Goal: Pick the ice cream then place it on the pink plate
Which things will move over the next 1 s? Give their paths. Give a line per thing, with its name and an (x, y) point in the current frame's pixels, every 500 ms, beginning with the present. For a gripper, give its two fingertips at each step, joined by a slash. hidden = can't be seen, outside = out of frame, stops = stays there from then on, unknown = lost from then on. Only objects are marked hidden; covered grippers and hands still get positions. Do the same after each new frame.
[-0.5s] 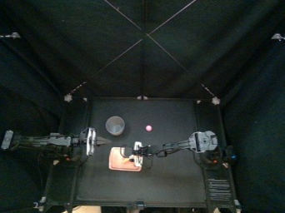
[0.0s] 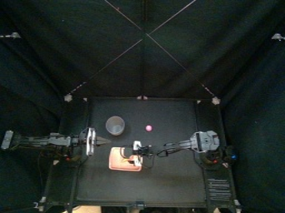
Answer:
right gripper: (122, 148)/(126, 161) (141, 141)/(139, 154) (169, 139)/(170, 152)

